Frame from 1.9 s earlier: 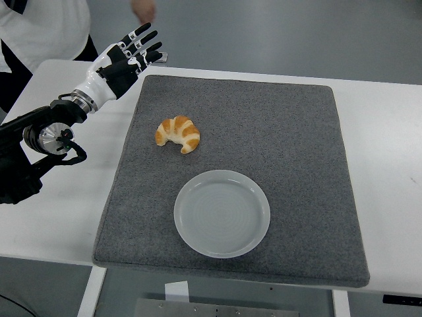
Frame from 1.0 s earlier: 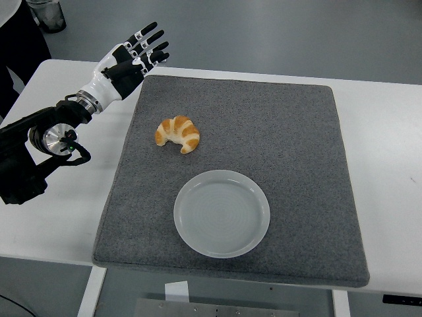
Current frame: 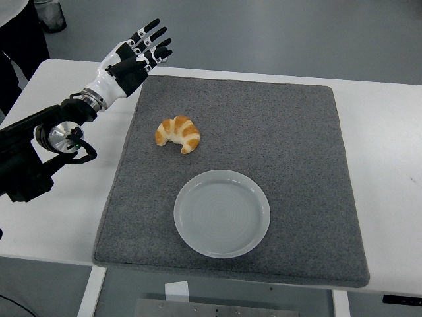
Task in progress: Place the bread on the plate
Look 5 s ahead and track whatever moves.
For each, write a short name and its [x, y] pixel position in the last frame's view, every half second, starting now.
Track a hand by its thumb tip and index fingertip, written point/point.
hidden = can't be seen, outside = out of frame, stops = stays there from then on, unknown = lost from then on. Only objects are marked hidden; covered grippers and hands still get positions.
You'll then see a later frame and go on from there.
croissant: [179, 133] [179, 133] [179, 133] [179, 133] [179, 133] [179, 133] [179, 133] [180, 135] [181, 125] [176, 101] [151, 27]
black and white robot hand: [171, 51]/[159, 20] [175, 10]/[170, 1] [164, 100]/[184, 60] [165, 126]/[189, 81] [178, 144]/[195, 101] [181, 148]/[198, 107] [181, 152]/[200, 112] [184, 149]/[199, 124] [187, 136]/[199, 119] [181, 112]/[194, 95] [158, 41]/[173, 20]

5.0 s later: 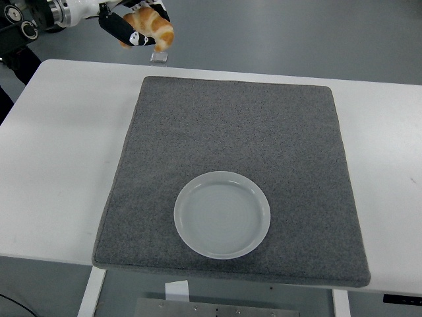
croissant: [148, 28] [218, 6] [265, 96] [239, 175] [228, 204] [222, 205] [223, 203] stops
black and white robot hand: [155, 42]/[169, 21] [224, 18]/[248, 1] [267, 113]/[295, 93] [239, 187]/[264, 176] [229, 216]/[252, 206] [224, 217]/[246, 206] [225, 216]/[249, 201] [222, 221]/[259, 188] [230, 198]/[269, 147] [232, 88]/[253, 25] [185, 11]/[182, 0]

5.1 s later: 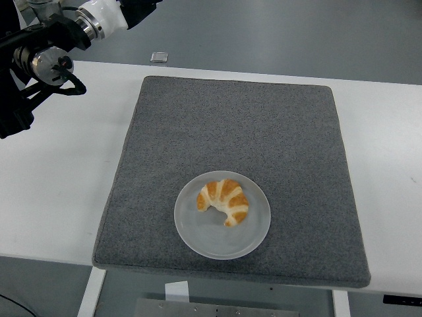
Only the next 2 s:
black and white robot hand: [175, 0]/[168, 0] [169, 0]/[160, 0] [168, 24]/[156, 2] [173, 42]/[161, 11] [166, 45]/[152, 15]

